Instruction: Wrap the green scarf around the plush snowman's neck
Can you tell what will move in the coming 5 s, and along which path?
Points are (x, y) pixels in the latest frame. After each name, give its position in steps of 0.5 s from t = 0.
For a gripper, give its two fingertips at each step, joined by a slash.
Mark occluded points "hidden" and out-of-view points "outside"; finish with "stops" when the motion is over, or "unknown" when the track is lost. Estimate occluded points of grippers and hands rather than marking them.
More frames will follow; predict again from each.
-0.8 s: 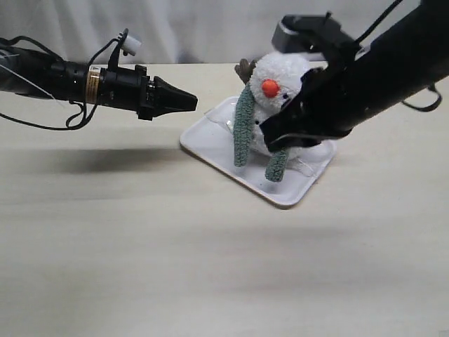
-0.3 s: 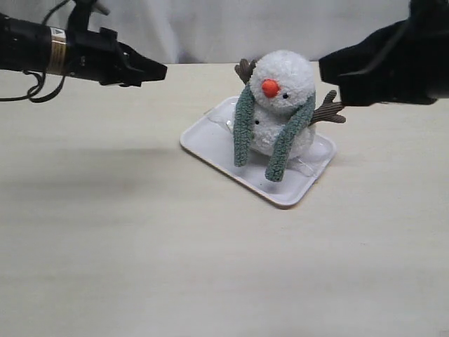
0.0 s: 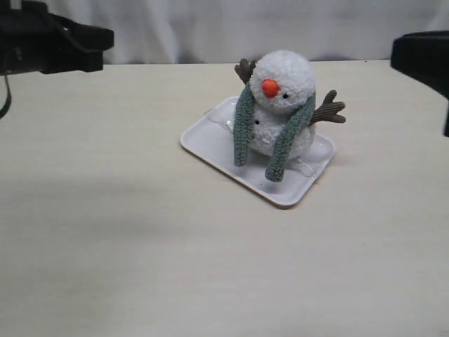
robot's left gripper: (112, 39)/(112, 39) outside outside outside outside outside outside outside stops
robot's right gripper: (389, 54)/(393, 52) outside outside outside outside outside outside outside outside outside outside

